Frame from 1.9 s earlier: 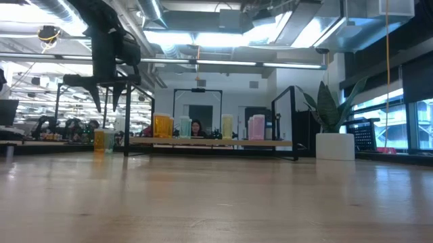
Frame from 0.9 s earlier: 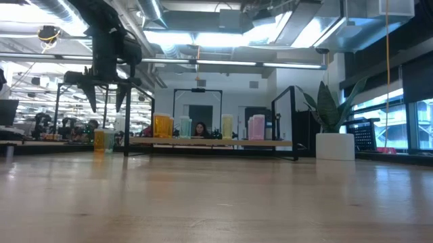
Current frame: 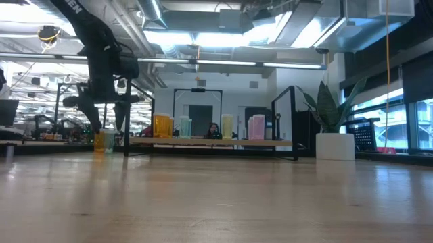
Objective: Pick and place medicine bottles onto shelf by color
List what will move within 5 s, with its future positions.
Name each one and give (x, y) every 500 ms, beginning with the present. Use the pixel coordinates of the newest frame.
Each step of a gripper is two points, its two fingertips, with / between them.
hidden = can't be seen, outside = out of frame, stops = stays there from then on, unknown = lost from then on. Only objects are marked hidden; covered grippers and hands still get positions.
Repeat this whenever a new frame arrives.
translucent teal medicine bottle: (109, 141) (109, 141) (109, 141) (109, 141) (109, 141) (109, 141) (109, 141) (108, 141) (107, 142) (99, 142) (81, 137)
left gripper: (97, 133)/(119, 131) (99, 136)/(120, 134) (99, 136)/(120, 134) (101, 136)/(118, 133) (103, 136)/(116, 133) (105, 136)/(115, 133) (104, 136)/(115, 133) (104, 136)/(116, 134) (103, 136)/(115, 134) (93, 135)/(108, 134) (78, 129)/(91, 130)

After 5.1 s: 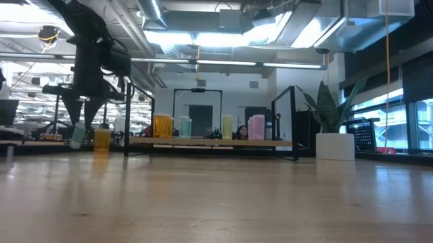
translucent teal medicine bottle: (78, 136) (63, 118) (58, 108) (87, 102) (113, 114) (134, 137) (154, 128) (139, 138) (135, 142) stops
left gripper: (75, 128)/(87, 130) (60, 110)/(70, 109) (55, 97)/(63, 96) (79, 92)/(88, 88) (105, 103)/(114, 99) (126, 125)/(137, 121) (146, 117)/(157, 112) (132, 125)/(145, 122) (127, 130)/(141, 126) (125, 131)/(141, 127) (119, 103)/(131, 100)

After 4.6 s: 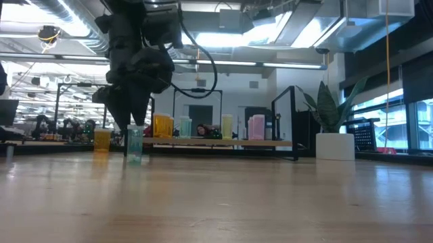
left gripper: (124, 132)/(141, 128) (117, 96)/(128, 94) (110, 60)/(116, 59) (105, 48)/(110, 48) (104, 39)/(108, 38) (104, 35)/(108, 34) (104, 36)/(109, 35) (102, 39)/(107, 38) stops
right gripper: outside outside outside outside outside (139, 54)/(142, 57) (128, 93)/(131, 97) (130, 110)/(132, 113) (131, 119)/(134, 121) stops

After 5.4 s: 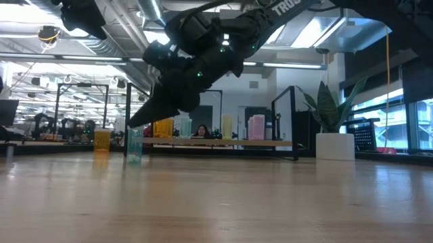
translucent teal medicine bottle: (135, 144) (135, 144) (136, 144) (134, 132) (148, 126) (166, 121) (180, 118) (180, 120) (180, 120) (181, 122) (182, 124)
right gripper: (129, 125)/(133, 128) (131, 138)/(135, 138) (130, 137)/(135, 137) (128, 124)/(134, 125) (142, 118)/(150, 119) (159, 115)/(170, 115) (173, 113)/(186, 112) (173, 115)/(186, 114) (173, 115)/(186, 114) stops

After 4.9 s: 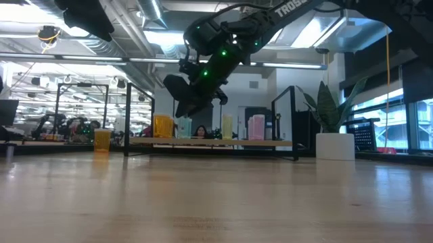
left gripper: (108, 42)/(112, 40) (108, 42)/(112, 40) (108, 42)/(112, 40) (108, 42)/(112, 40) (108, 42)/(112, 40) (104, 48)/(110, 45) (99, 56)/(107, 51) (91, 71)/(101, 68) (84, 96)/(92, 95) (87, 108)/(97, 108) (96, 107)/(106, 105)
right gripper: (176, 117)/(189, 116) (175, 120)/(187, 119) (174, 123)/(185, 122) (174, 125)/(187, 124) (174, 127)/(189, 124) (170, 99)/(184, 99) (165, 65)/(177, 68) (156, 24)/(166, 27) outside outside outside

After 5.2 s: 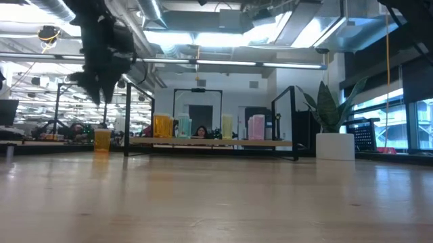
left gripper: (98, 105)/(108, 103) (103, 101)/(114, 100) (105, 101)/(116, 101) (99, 107)/(117, 107) (95, 109)/(122, 109) (98, 115)/(126, 116) (100, 123)/(126, 122) (107, 121)/(126, 119) (109, 120)/(120, 119) (106, 122)/(116, 122) (106, 122)/(115, 122)

